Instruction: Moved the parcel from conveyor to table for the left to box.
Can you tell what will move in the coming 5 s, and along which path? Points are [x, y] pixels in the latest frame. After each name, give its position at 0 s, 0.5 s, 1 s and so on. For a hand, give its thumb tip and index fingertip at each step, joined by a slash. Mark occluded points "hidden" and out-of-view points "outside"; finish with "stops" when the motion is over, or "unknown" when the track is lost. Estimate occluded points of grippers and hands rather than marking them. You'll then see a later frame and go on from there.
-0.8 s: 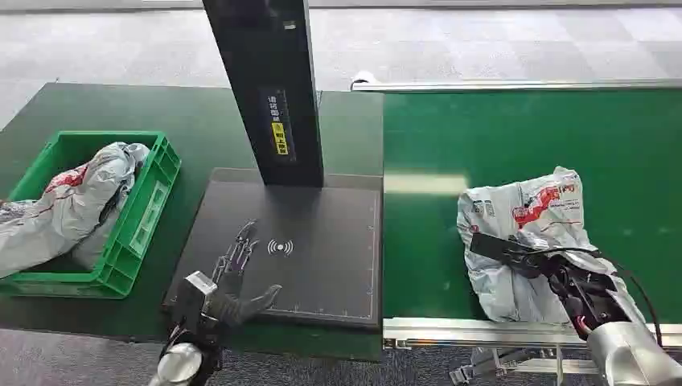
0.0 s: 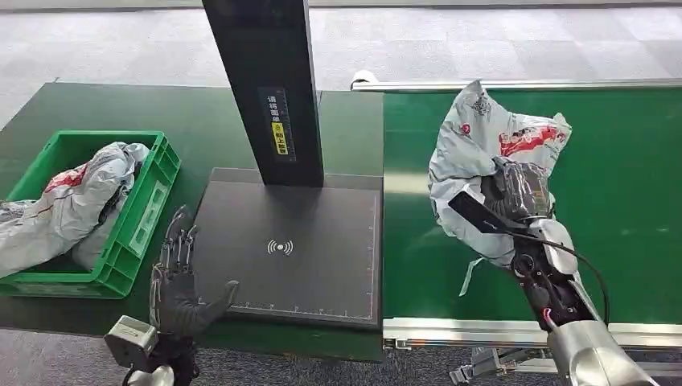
grey plastic parcel with red and black print: [494, 176] [397, 176] [315, 192] [310, 242] [310, 238] [319, 236] [336, 264] [337, 266] [339, 265] [338, 257] [338, 249]
left robot hand: [234, 284]/[185, 207] [224, 256]/[167, 180] [215, 226]/[151, 154] [229, 221]/[167, 148] [233, 216]/[178, 142] [234, 229]/[182, 158] [266, 241]/[227, 168] [294, 267]/[271, 191] [316, 286]/[307, 211] [321, 277]/[315, 219] [326, 269]/[323, 227]
right robot hand: [487, 188]/[498, 161] [404, 191]/[409, 161] [318, 214]/[313, 187] [299, 259]/[289, 239] [298, 253]/[279, 211] [329, 229]/[338, 151] [360, 223]/[383, 149] [376, 218]/[410, 141] [390, 214]/[432, 135] [393, 216]/[436, 138] [396, 219]/[439, 142]

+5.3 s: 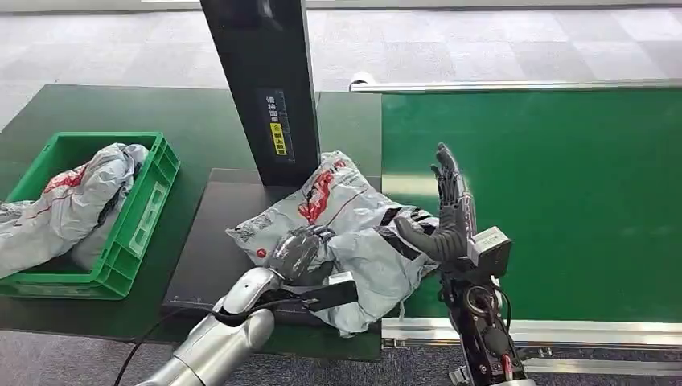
grey plastic parcel with red and black print: [338, 244] [311, 225] [250, 167] [142, 147] [43, 153] [55, 190] [69, 196] [74, 185] [76, 181] [75, 184] [75, 187]
left robot hand: [329, 263]/[328, 231] [288, 232]/[277, 204] [181, 203]/[163, 171] [103, 180]/[82, 156] [35, 168]/[6, 153] [49, 194]/[15, 181] [68, 202]/[33, 190] [78, 187]/[40, 161] [80, 177]/[39, 153] [76, 175]/[30, 173] [71, 172]/[21, 192]
right robot hand: [397, 221]/[441, 144] [406, 222]/[452, 151] [408, 219]/[458, 151] [408, 225]/[458, 159] [408, 233]/[455, 166] [402, 231]/[447, 162] [401, 231]/[445, 162] [403, 233]/[448, 165] [402, 234]/[448, 166] [399, 234]/[445, 166] [396, 234]/[442, 165]

